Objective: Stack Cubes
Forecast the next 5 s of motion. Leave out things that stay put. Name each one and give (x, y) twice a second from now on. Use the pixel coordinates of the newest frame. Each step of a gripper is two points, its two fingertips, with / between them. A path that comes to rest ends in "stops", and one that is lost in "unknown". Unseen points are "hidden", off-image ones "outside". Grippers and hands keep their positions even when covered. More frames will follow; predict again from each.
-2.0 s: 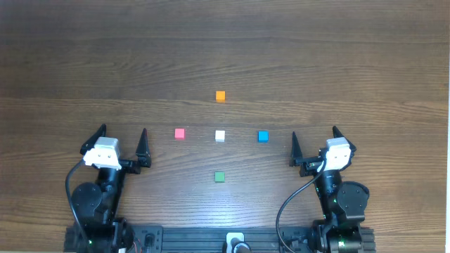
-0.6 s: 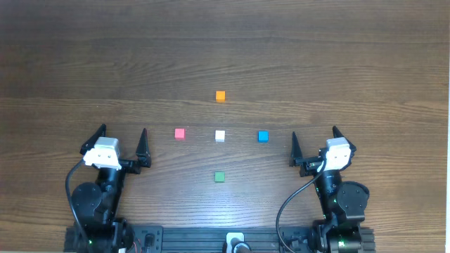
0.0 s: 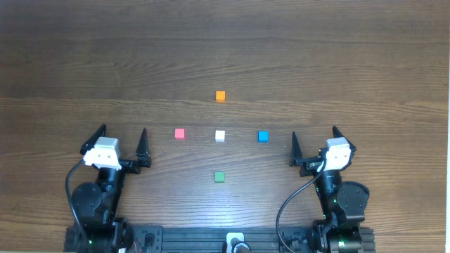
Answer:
robot's left gripper: (106, 126)/(144, 130) (106, 126)/(144, 130) (106, 126)/(143, 130) (133, 110)/(166, 115) (159, 127)/(190, 127) (160, 135)/(189, 136) (166, 133)/(192, 135) (170, 135)/(187, 135) (175, 135)/(182, 135) (188, 123)/(195, 123) (215, 128)/(222, 128)

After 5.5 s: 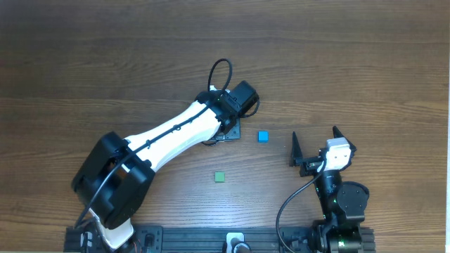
robot's left gripper: (216, 132)/(222, 132) (216, 132)/(223, 132) (216, 133)/(223, 133) (211, 134)/(228, 133) (209, 110)/(233, 107) (207, 92)/(228, 91) (210, 97)/(228, 96) (218, 100)/(224, 100) (216, 98)/(223, 98) (227, 111)/(234, 111) (222, 122)/(229, 122)

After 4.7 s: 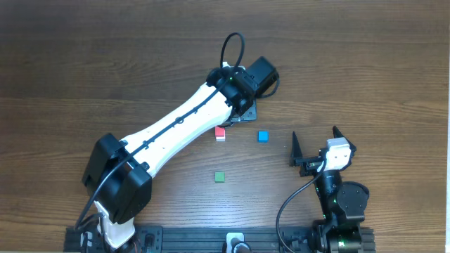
robot's left gripper: (229, 113)/(236, 113) (219, 126)/(226, 125) (216, 129)/(223, 129) (216, 130)/(223, 129) (216, 129)/(223, 129) (216, 131)/(223, 130) (216, 131)/(223, 130) (216, 131)/(223, 130) (216, 131)/(223, 130) (216, 132)/(223, 131) (204, 134)/(236, 130)

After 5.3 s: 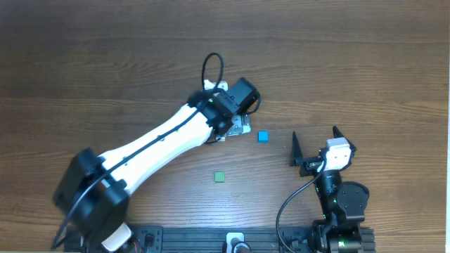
robot's left gripper: (205, 127)/(238, 123) (126, 63)/(166, 51) (82, 95)/(126, 95) (84, 113)/(125, 112) (99, 118)/(138, 122) (107, 122)/(146, 129) stops
robot's right gripper: (295, 133)/(332, 127) (295, 133)/(332, 127) (295, 133)/(332, 127) (295, 133)/(332, 127) (295, 133)/(332, 127) (295, 133)/(332, 127) (295, 133)/(332, 127) (295, 133)/(332, 127) (295, 131)/(332, 125) (281, 139)/(307, 124) (261, 140)/(283, 129)

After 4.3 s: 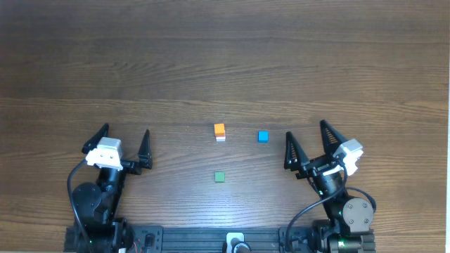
robot's right gripper: (290, 132)/(321, 121) (270, 141)/(292, 128) (242, 149)/(267, 140) (215, 167)/(248, 158) (209, 176)/(242, 171) (207, 178)/(239, 177) (209, 178)/(238, 177) (211, 178)/(233, 178) (212, 178)/(231, 178) (213, 178)/(228, 177) (217, 178)/(224, 178)

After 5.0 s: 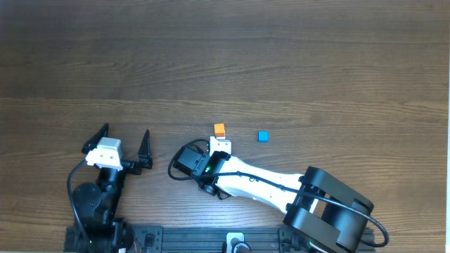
robot's right gripper: (217, 178)/(224, 178) (225, 174)/(228, 174) (219, 129)/(223, 129) (218, 129)/(222, 129) (219, 127)/(223, 126) (217, 128)/(222, 127) (215, 128)/(222, 127) (212, 128)/(225, 127) (202, 129)/(235, 126) (232, 109)/(270, 111) (253, 128)/(284, 131)

